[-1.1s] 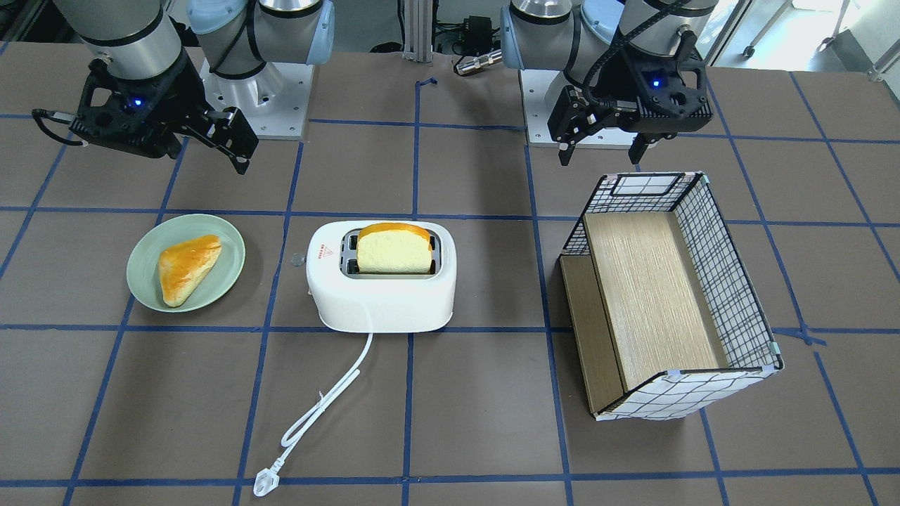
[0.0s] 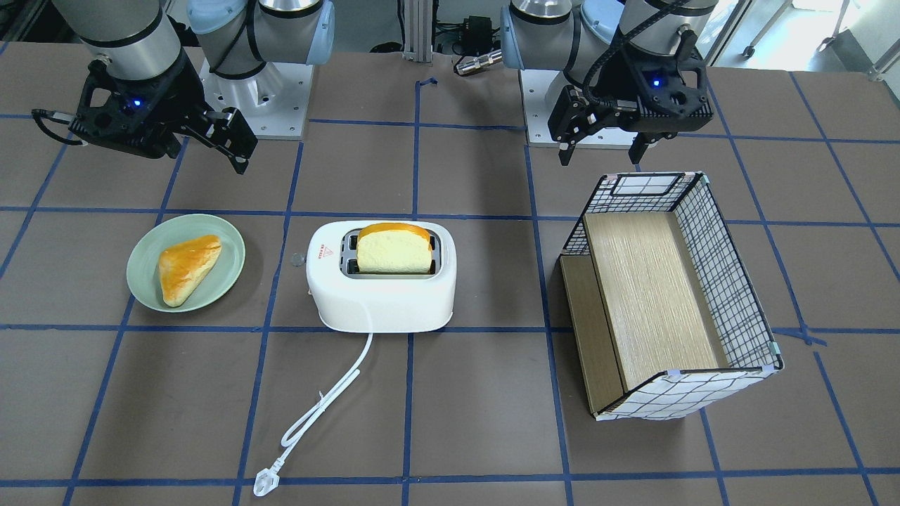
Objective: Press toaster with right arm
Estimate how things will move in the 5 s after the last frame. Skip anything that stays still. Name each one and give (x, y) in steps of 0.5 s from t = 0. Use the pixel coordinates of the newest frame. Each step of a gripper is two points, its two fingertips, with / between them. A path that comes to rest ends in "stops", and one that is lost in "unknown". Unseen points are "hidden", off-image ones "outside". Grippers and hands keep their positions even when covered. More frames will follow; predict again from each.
robot's right gripper: (241, 169)/(180, 154) (243, 169)/(181, 155) (242, 171)/(181, 156) (240, 173)/(181, 159) (225, 174)/(203, 169) (219, 189)/(218, 188) (241, 218)/(240, 217) (268, 244)/(267, 244) (282, 256)/(282, 256) (292, 255)/(292, 255) (295, 256)/(294, 256)

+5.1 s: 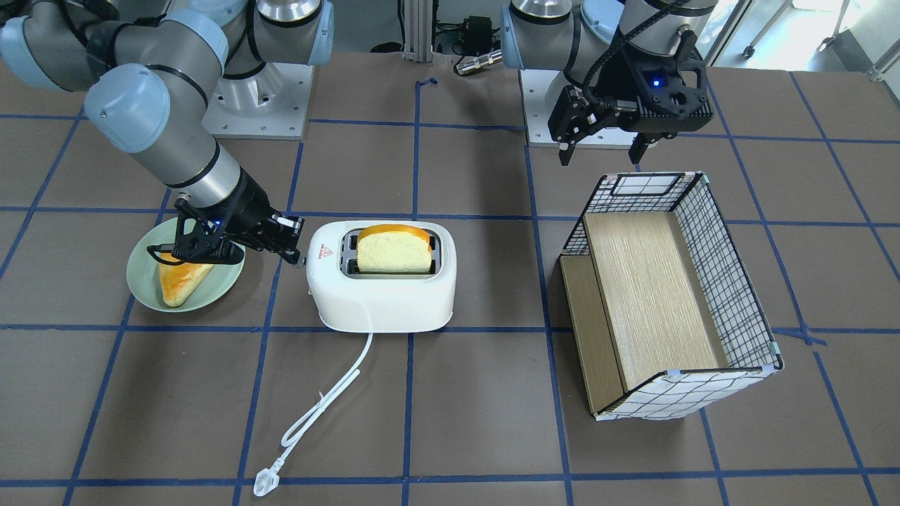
robot's right gripper: (295, 257)/(295, 257) (294, 262)/(294, 262) (295, 267)/(295, 267) (298, 269)/(298, 269) (299, 272)/(298, 272) (299, 272)/(299, 272) (299, 272)/(298, 272) (293, 271)/(293, 271) (285, 266)/(256, 261) (257, 230)/(203, 217) (232, 184)/(171, 167)

